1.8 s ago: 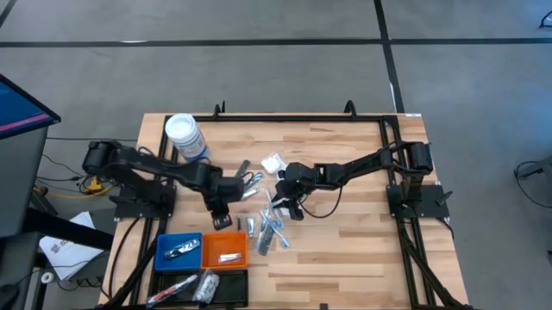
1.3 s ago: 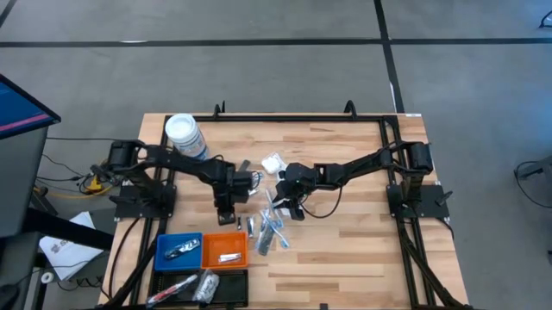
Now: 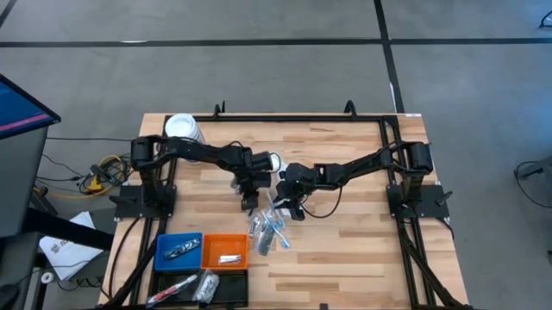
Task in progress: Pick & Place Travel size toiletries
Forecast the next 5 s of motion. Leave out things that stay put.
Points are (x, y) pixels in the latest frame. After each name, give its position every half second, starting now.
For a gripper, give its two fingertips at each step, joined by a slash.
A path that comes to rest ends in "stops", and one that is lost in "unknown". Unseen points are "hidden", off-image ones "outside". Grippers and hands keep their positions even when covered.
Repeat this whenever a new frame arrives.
clear bag of white toiletries: (288, 206) (288, 206) (288, 206) (290, 205) (290, 205) (290, 205) (290, 205) (289, 205) (284, 190) (276, 165) (277, 149)
robot's left gripper: (256, 204)/(256, 204) (257, 212)/(257, 212) (272, 193)/(272, 193) (247, 186)/(247, 186) (245, 186)/(245, 186) (246, 185)/(246, 186) (246, 185)/(246, 185) (246, 185)/(246, 186) (246, 185)/(246, 186) (246, 183)/(246, 184) (245, 168)/(245, 168)
robot's right gripper: (275, 209)/(273, 204) (275, 209)/(274, 204) (276, 198)/(276, 193) (273, 184)/(273, 179) (298, 196)/(299, 192) (302, 203)/(303, 199) (300, 204)/(304, 197) (293, 207)/(296, 201) (290, 201)/(290, 201) (285, 168)/(285, 168) (288, 142)/(288, 142)

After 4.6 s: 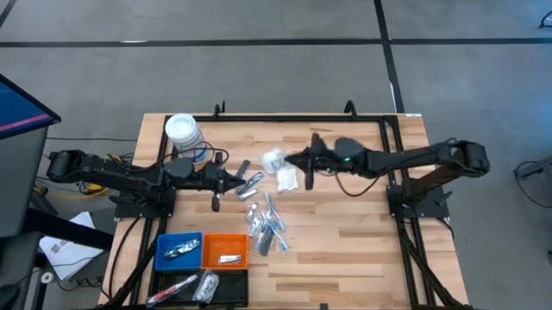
clear bag of white toiletries: (274, 160) (278, 148) (274, 157) (268, 168) (266, 169) (266, 167) (267, 162) (267, 162) (265, 161) (262, 159) (258, 167)
robot's left gripper: (246, 182)/(246, 182) (242, 164)/(242, 164) (246, 158)/(248, 166) (264, 163)/(267, 178) (261, 161)/(264, 176) (262, 164)/(264, 178) (261, 162)/(263, 176) (264, 163)/(267, 176) (265, 166)/(266, 171) (264, 167)/(264, 167) (248, 168)/(248, 169)
robot's right gripper: (284, 158)/(284, 158) (290, 142)/(290, 142) (288, 150)/(288, 150) (278, 158)/(278, 158) (276, 158)/(276, 158) (278, 156)/(278, 156) (276, 154)/(276, 154) (276, 154)/(276, 154) (276, 154)/(276, 154) (274, 158)/(273, 153) (278, 160)/(276, 144)

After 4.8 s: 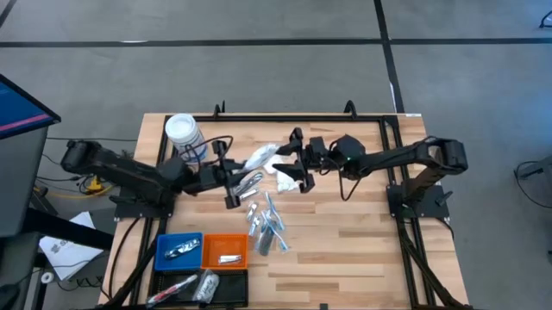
clear bag of white toiletries: (260, 158) (254, 182) (242, 243) (215, 297) (208, 291) (208, 290) (210, 287) stops
robot's left gripper: (257, 167)/(257, 167) (246, 187)/(246, 187) (239, 244)/(239, 244) (217, 296)/(217, 296) (213, 289)/(213, 289) (208, 288)/(208, 288) (208, 285)/(212, 286) (217, 267)/(223, 268) (242, 219)/(246, 223) (248, 198)/(251, 204) (253, 188)/(256, 194)
robot's right gripper: (273, 163)/(270, 150) (290, 151)/(289, 135) (298, 160)/(296, 145) (298, 158)/(296, 142) (298, 149)/(297, 132) (298, 149)/(297, 133) (298, 150)/(297, 134) (298, 150)/(297, 134) (298, 147)/(298, 133) (298, 154)/(299, 140) (310, 162)/(310, 147)

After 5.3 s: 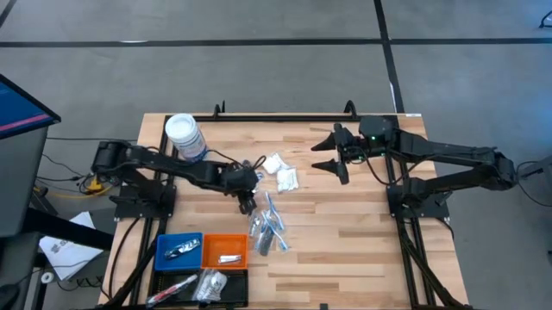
small silver nail clipper: (248, 195) hidden hidden hidden (241, 189) (220, 197) (226, 210) (231, 224) (233, 232) (233, 238) (232, 243)
robot's left gripper: (251, 187)/(254, 194) (247, 186)/(250, 193) (246, 191)/(248, 198) (246, 195)/(246, 197) (241, 188)/(242, 190) (220, 199)/(220, 201) (220, 213)/(220, 215) (226, 227)/(225, 229) (226, 238)/(226, 240) (228, 245)/(229, 247) (227, 247)/(228, 249)
robot's right gripper: (311, 165)/(311, 150) (311, 166)/(311, 151) (311, 166)/(311, 151) (311, 166)/(311, 151) (308, 157)/(307, 140) (291, 127)/(295, 112) (294, 97)/(300, 84) (295, 106)/(301, 94) (291, 133)/(295, 121) (290, 132)/(293, 119) (291, 127)/(295, 115)

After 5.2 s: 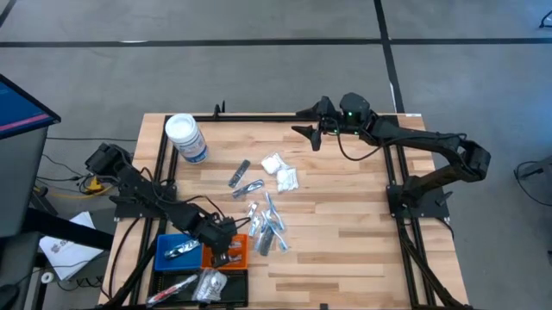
robot's left gripper: (227, 246)/(228, 249) (227, 245)/(228, 247) (227, 244)/(228, 249) (230, 240)/(231, 244) (237, 220)/(238, 221) (240, 168)/(240, 169) (252, 171)/(252, 171) (252, 169)/(253, 169) (250, 168)/(250, 168) (248, 173)/(248, 173) (244, 172)/(244, 172)
robot's right gripper: (291, 127)/(295, 115) (291, 127)/(295, 115) (291, 128)/(295, 115) (291, 128)/(295, 115) (292, 129)/(296, 116) (295, 123)/(300, 111) (292, 131)/(296, 118) (298, 141)/(302, 130) (295, 135)/(299, 124) (290, 155)/(290, 140) (284, 172)/(282, 160)

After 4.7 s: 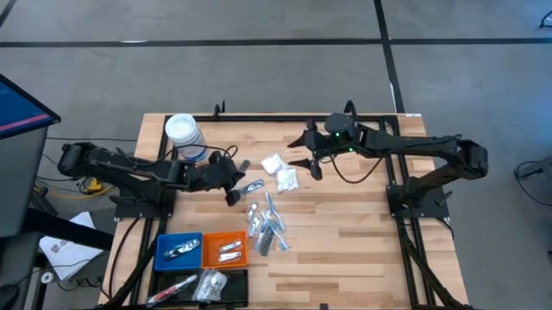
large dark grey nail clipper: (239, 174) (239, 174) (239, 174) (240, 176) (244, 179) (248, 183) (249, 183) (249, 183) (250, 184) (252, 183) (256, 179)
robot's left gripper: (245, 174)/(245, 174) (243, 174)/(243, 174) (229, 171)/(230, 171) (231, 166)/(231, 166) (237, 171)/(237, 172) (248, 176)/(248, 176) (250, 179)/(250, 179) (244, 184)/(244, 184) (241, 190)/(241, 190) (238, 190)/(238, 191) (242, 187)/(242, 187)
robot's right gripper: (288, 162)/(288, 147) (275, 170)/(274, 160) (256, 170)/(256, 168) (266, 175)/(266, 174) (274, 185)/(274, 185) (273, 184)/(273, 184) (267, 185)/(267, 185) (296, 165)/(296, 165) (281, 172)/(281, 172) (276, 176)/(276, 176) (278, 178)/(278, 177)

